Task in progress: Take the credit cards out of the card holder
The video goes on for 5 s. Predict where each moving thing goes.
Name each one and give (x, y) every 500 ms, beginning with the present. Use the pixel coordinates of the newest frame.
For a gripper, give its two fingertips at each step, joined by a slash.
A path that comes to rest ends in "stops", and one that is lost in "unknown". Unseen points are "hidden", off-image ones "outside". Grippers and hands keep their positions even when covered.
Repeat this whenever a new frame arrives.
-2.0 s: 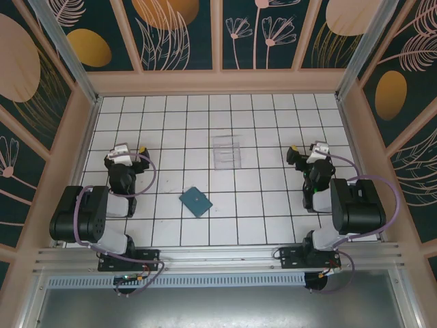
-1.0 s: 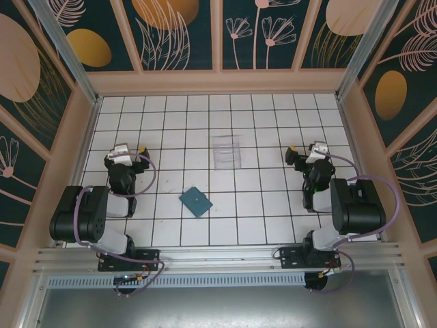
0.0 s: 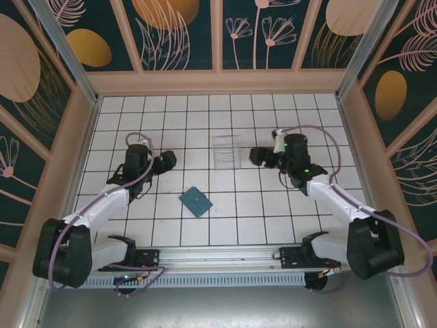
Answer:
teal card holder: (196, 202) (196, 202) (194, 201) (191, 201) (189, 198) (191, 184) (195, 176) (197, 174) (197, 170) (198, 166) (198, 166)
robot's left gripper: (153, 162)/(171, 155) (168, 199)/(182, 191) (175, 206)/(185, 199) (181, 203)/(189, 195) (184, 195)/(187, 192) (184, 187)/(185, 186) (194, 168)/(195, 167) (194, 167)/(196, 167) (196, 163)/(197, 163) (196, 159)/(197, 159) (196, 159)/(197, 159)
robot's right gripper: (252, 151)/(269, 151) (212, 191)/(223, 188) (205, 202)/(211, 199) (197, 207)/(201, 206) (194, 206)/(198, 205) (195, 194)/(201, 192) (197, 180)/(206, 173) (209, 181)/(212, 169) (202, 175)/(205, 165) (202, 172)/(204, 164) (202, 170)/(204, 164)

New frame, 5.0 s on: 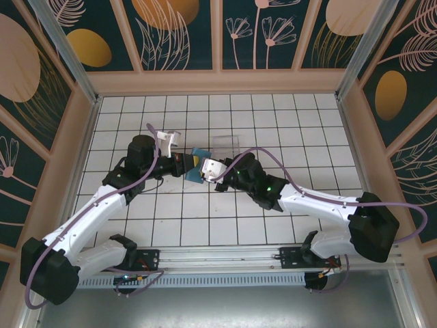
teal card holder: (198, 166) (199, 165) (200, 163) (200, 159) (199, 155) (198, 154) (195, 157) (193, 160) (191, 163) stops
robot's left gripper: (196, 159)/(197, 159) (196, 159)/(198, 159) (196, 157)/(198, 157) (197, 153)/(198, 153) (195, 148)/(196, 148) (192, 146)/(192, 147) (188, 151)/(188, 152) (187, 152)/(187, 154) (184, 156)/(183, 158) stops
robot's right gripper: (202, 170)/(204, 164) (205, 168)/(206, 165) (213, 172)/(216, 166) (209, 162)/(222, 145) (206, 157)/(218, 145) (217, 157)/(223, 147) (214, 165)/(218, 155) (210, 170)/(211, 164) (207, 163)/(207, 160) (203, 167)/(203, 163) (201, 176)/(200, 168)

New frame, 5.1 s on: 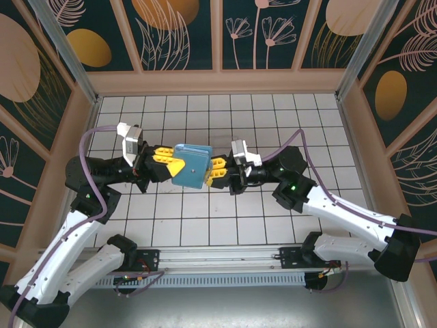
teal card holder: (192, 166) (200, 164) (210, 163) (213, 176) (213, 195) (212, 195) (206, 188) (201, 180) (204, 184) (207, 189) (209, 190)
robot's left gripper: (185, 157)/(184, 159) (185, 133)/(189, 143) (188, 146)/(199, 149) (195, 173)/(205, 169) (195, 176)/(205, 172) (197, 180)/(208, 177) (200, 182)/(201, 182) (196, 166)/(196, 166) (201, 164)/(202, 164) (202, 175)/(202, 175) (203, 172)/(203, 173)
robot's right gripper: (200, 175)/(200, 171) (204, 164)/(204, 164) (216, 163)/(216, 163) (223, 193)/(223, 192) (220, 201)/(220, 201) (219, 201)/(219, 201) (219, 201)/(221, 200) (231, 190)/(239, 187) (217, 170)/(221, 159) (203, 174)/(202, 167) (206, 180)/(205, 176)

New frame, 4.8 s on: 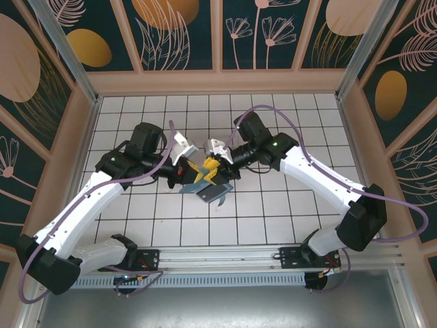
teal card holder: (208, 189) (209, 191) (220, 197) (225, 190) (228, 195) (231, 201) (233, 198) (232, 196) (232, 196) (233, 198) (232, 200)
robot's left gripper: (202, 174)/(202, 174) (201, 165)/(204, 171) (192, 143)/(200, 149) (198, 160)/(205, 159) (210, 188)/(219, 187) (220, 197)/(230, 199) (211, 207)/(214, 208) (207, 200)/(207, 200) (203, 195)/(203, 196) (208, 194)/(208, 194) (203, 200)/(205, 201)
robot's right gripper: (205, 179)/(204, 171) (206, 181)/(206, 180) (220, 188)/(220, 187) (233, 181)/(234, 181) (241, 193)/(247, 194) (247, 192)/(257, 195) (253, 191)/(264, 193) (243, 187)/(257, 188) (237, 190)/(245, 191) (241, 199)/(243, 200) (253, 194)/(263, 196)

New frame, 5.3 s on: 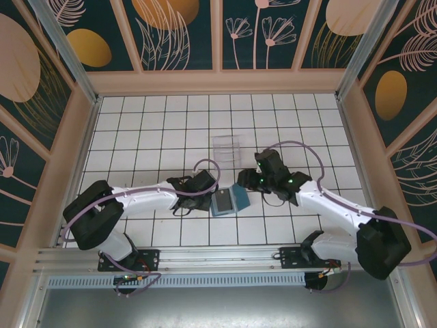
robot's left gripper: (202, 200)/(204, 201) (201, 191)/(204, 192) (207, 177)/(215, 177) (224, 186)/(229, 186) (214, 194)/(218, 194) (208, 195)/(211, 195) (206, 197)/(208, 197) (208, 197)/(209, 197) (204, 200)/(206, 199) stops
robot's right gripper: (240, 179)/(248, 181) (229, 194)/(234, 196) (231, 198)/(234, 199) (232, 198)/(234, 199) (232, 199)/(235, 199) (232, 199)/(234, 200) (230, 199)/(233, 200) (228, 199)/(231, 200) stops

